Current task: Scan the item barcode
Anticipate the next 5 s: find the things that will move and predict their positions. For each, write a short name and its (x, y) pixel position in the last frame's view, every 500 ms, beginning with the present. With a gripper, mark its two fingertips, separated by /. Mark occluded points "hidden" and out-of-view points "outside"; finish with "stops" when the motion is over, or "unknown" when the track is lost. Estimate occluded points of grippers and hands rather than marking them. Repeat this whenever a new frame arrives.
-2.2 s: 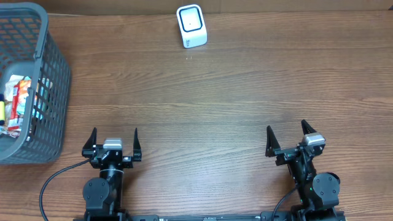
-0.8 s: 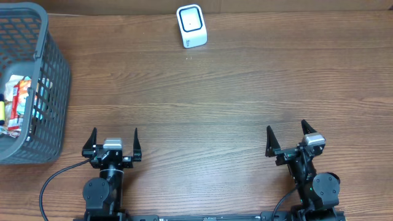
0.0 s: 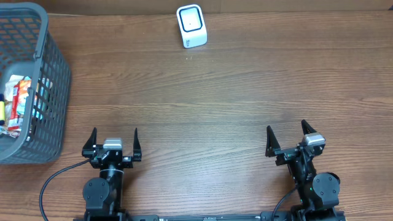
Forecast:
robot's left gripper: (100, 129)/(134, 130) (100, 129)/(134, 130) (98, 127)/(133, 128) (86, 134)/(125, 133) (92, 136)/(132, 140) (120, 123)/(151, 130) (110, 113)/(143, 113) (99, 89)/(135, 86) (70, 71)/(108, 58) outside outside/(10, 61)

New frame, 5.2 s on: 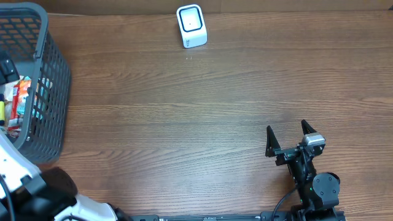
teal and orange snack packet: (26, 98) (26, 98) (26, 98) (26, 98) (26, 98) (26, 95) (13, 79) (1, 56) (14, 34) (81, 30) (152, 53)
robot's left gripper: outside/(13, 72) outside/(21, 83) (13, 95)/(43, 89) (24, 99)/(53, 94) (33, 108)/(56, 104) (38, 104)/(50, 102) (17, 87)/(31, 84) outside outside/(10, 21) (84, 19)/(104, 16) (168, 49)/(187, 52)

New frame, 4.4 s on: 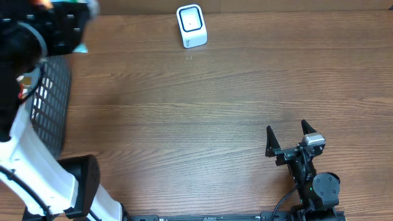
teal and orange snack packet: (66, 26) (138, 48) (203, 71) (225, 91) (225, 100) (223, 107) (220, 109) stops
robot's left gripper: (64, 18)/(83, 15) (156, 40)/(175, 42) (192, 78)/(209, 80) (214, 98)/(228, 98) (216, 105)/(230, 105) (214, 111)/(227, 111) (211, 114)/(224, 115) (205, 113)/(234, 117) (205, 92)/(236, 96) (163, 50)/(198, 50) (87, 31)/(124, 19)

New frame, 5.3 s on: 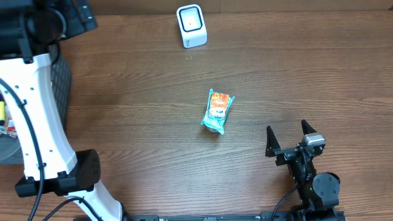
beige pouch with clear window: (22, 107) (22, 107) (22, 107) (22, 107) (22, 107) (22, 107) (22, 107) (22, 107) (22, 106) (22, 102) (7, 72)
yellow highlighter with dark cap: (1, 109) hidden hidden (1, 109) (1, 109) hidden hidden hidden hidden hidden (12, 110)
robot's left gripper: (48, 33)/(86, 18) (10, 42)/(49, 24) outside/(24, 29) outside outside outside/(23, 90) (3, 112)/(34, 99) (15, 110)/(37, 101) (26, 112)/(41, 106) (39, 107)/(40, 106) (2, 72)/(3, 72)

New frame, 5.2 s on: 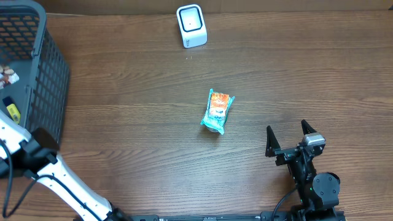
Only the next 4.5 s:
beige pouch with clear window: (1, 60) (32, 31) (114, 45) (159, 80) (169, 104) (171, 113) (171, 116) stops
red stick packet: hidden (32, 28) (113, 42) (157, 77) (169, 102) (172, 111) (172, 114) stops
robot's left gripper: outside (33, 16)/(35, 15) (133, 40)/(135, 40) (163, 87)/(164, 87) (173, 108)/(174, 108) (176, 117)/(177, 117) (171, 121)/(189, 116) (172, 109)/(200, 103) (152, 78)/(186, 75) (74, 37)/(116, 27)

